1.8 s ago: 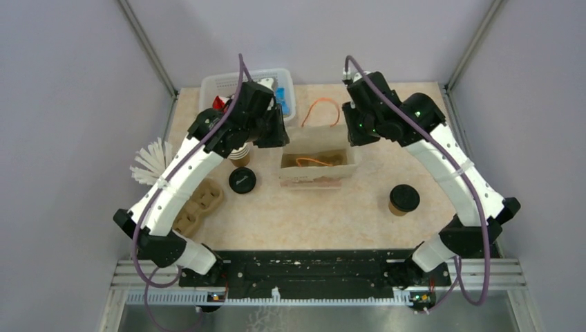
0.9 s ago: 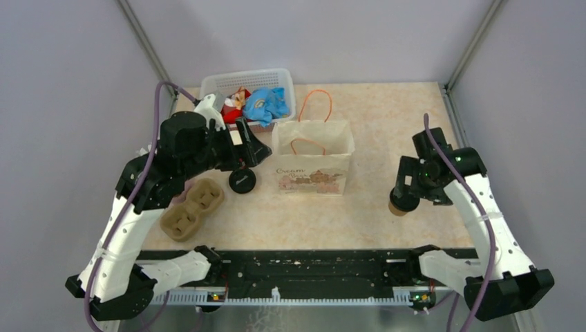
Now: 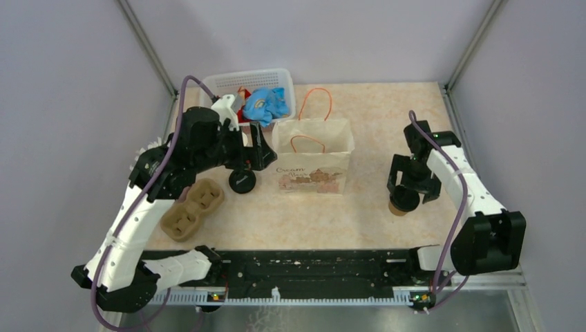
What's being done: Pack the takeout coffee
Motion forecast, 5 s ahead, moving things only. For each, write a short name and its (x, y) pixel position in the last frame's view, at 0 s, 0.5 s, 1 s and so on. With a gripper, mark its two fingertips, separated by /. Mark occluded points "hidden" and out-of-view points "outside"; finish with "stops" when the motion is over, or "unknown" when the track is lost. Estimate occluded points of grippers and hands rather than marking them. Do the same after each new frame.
brown coffee cup with black lid: (403, 200) (403, 200) (403, 200) (403, 200) (403, 200) (401, 195) (399, 189) (357, 138) (331, 119) (331, 135) (327, 150)
robot's left gripper: (248, 152)/(276, 155) (249, 149)/(277, 152) (249, 149)/(277, 153) (249, 150)/(277, 153) (250, 149)/(277, 153) (249, 150)/(277, 153) (250, 151)/(278, 152) (257, 147)/(285, 145) (266, 138)/(284, 137) (278, 136)/(280, 136) (280, 131)/(280, 131)
robot's right gripper: (394, 194)/(422, 201) (393, 188)/(419, 197) (394, 191)/(419, 200) (395, 191)/(418, 199) (395, 191)/(418, 199) (397, 192)/(418, 200) (393, 185)/(415, 192) (370, 115)/(390, 109) (333, 120)/(350, 108) (335, 137)/(348, 122) (328, 159)/(337, 141)

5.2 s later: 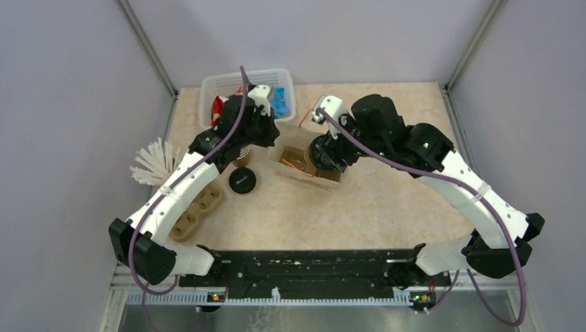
brown coffee cup with black lid: (322, 153) (329, 137) (411, 138) (383, 180) (371, 197) (371, 201) stops
robot's left gripper: (278, 132)/(278, 132) (274, 136)/(274, 136) (266, 138)/(266, 138) stops
robot's right gripper: (323, 156)/(334, 140) (334, 140)/(349, 128) (412, 140)/(433, 140) (382, 186)/(399, 189) (370, 191)/(385, 196) (363, 186)/(387, 193) (366, 182)/(393, 180) (359, 186)/(383, 204) (362, 189)/(384, 207) stops

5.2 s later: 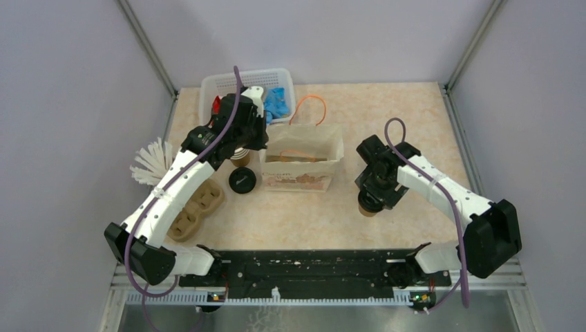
paper bag with orange handles: (301, 158) (301, 158) (301, 158) (302, 159) (304, 162) (306, 168) (304, 171) stops
brown coffee cup with black lid: (371, 202) (372, 199) (373, 196) (372, 159) (338, 150) hidden hidden hidden hidden hidden hidden
robot's left gripper: (267, 137)/(267, 137) (267, 137)/(267, 137) (267, 137)/(267, 137) (269, 139)/(269, 139) (275, 139)/(275, 139) (274, 144)/(274, 144) (275, 144)/(275, 144) (276, 146)/(276, 146) (274, 151)/(274, 151) (271, 156)/(271, 156) (268, 154)/(268, 154)
robot's right gripper: (364, 190)/(383, 205) (364, 190)/(383, 206) (365, 188)/(384, 200) (372, 162)/(394, 158) (340, 155)/(355, 135) (313, 180)/(324, 156) (300, 191)/(309, 167) (307, 193)/(314, 170) (311, 192)/(318, 170) stops

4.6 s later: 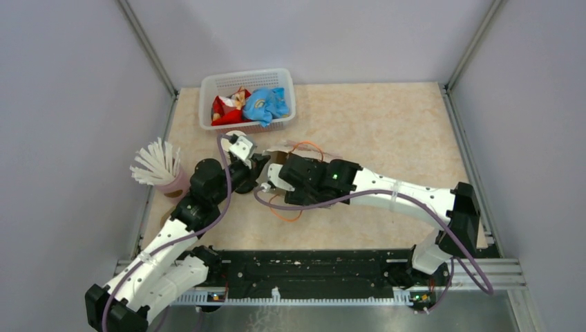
robot's left gripper: (269, 155)/(269, 155) (269, 155)/(269, 155) (272, 158)/(272, 158) (273, 163)/(273, 163) (271, 160)/(271, 160) (274, 164)/(274, 164) (274, 166)/(274, 166) stops
robot's right gripper: (312, 192)/(316, 170) (316, 190)/(319, 168) (318, 190)/(319, 168) (322, 182)/(324, 161) (319, 184)/(321, 163) (320, 181)/(323, 160) (324, 179)/(329, 158) (328, 177)/(334, 157) (329, 176)/(334, 156) (325, 172)/(330, 152) (322, 171)/(327, 151)

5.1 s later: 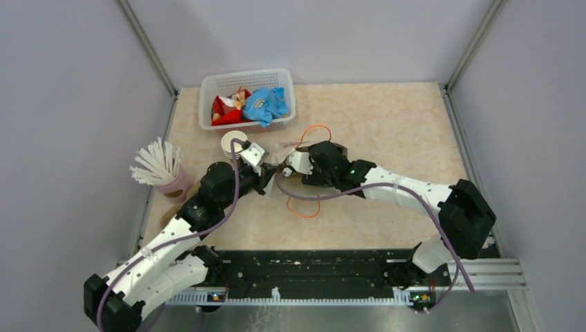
paper bag with orange handles: (308, 171) (308, 170) (307, 168) (310, 163) (307, 162) (307, 163) (307, 164) (307, 166) (306, 166) (297, 164) (302, 169)
robot's left gripper: (278, 166)/(278, 166) (278, 166)/(278, 166) (279, 164)/(279, 164) (287, 150)/(287, 150) (279, 148)/(279, 148) (274, 148)/(274, 148) (274, 149)/(274, 149) (273, 152)/(274, 152) (269, 151)/(273, 151) (261, 150)/(264, 150) (271, 154)/(273, 155)
robot's right gripper: (323, 171)/(327, 151) (322, 174)/(327, 154) (319, 174)/(324, 155) (321, 184)/(327, 166) (320, 185)/(329, 167) (324, 182)/(334, 165) (325, 186)/(333, 168) (325, 193)/(333, 176) (319, 191)/(324, 174) (313, 187)/(317, 168) (316, 189)/(320, 171)

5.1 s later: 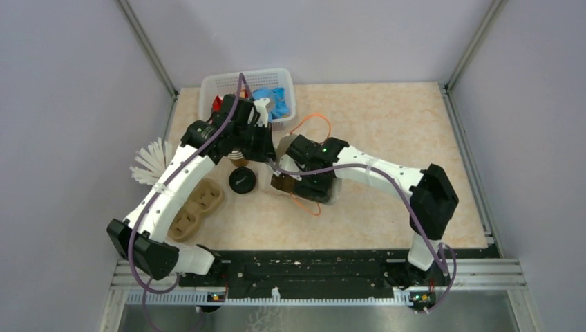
paper bag with orange handles: (304, 171) (311, 182) (311, 175) (312, 174) (316, 177) (318, 178) stops
robot's left gripper: (276, 158)/(278, 158) (288, 164)/(289, 164) (284, 162)/(290, 162) (274, 156)/(291, 156) (272, 152)/(292, 153) (268, 141)/(290, 143) (260, 112)/(284, 118) (243, 99)/(272, 95) (211, 125)/(235, 115) (169, 141)/(185, 134) (174, 146)/(182, 143)
robot's right gripper: (321, 198)/(325, 179) (331, 211)/(337, 190) (330, 200)/(337, 179) (327, 202)/(336, 176) (329, 202)/(339, 176) (326, 197)/(338, 171) (321, 186)/(335, 160) (316, 159)/(335, 130) (350, 110)/(383, 94) (369, 114)/(401, 104) (367, 115)/(398, 105)

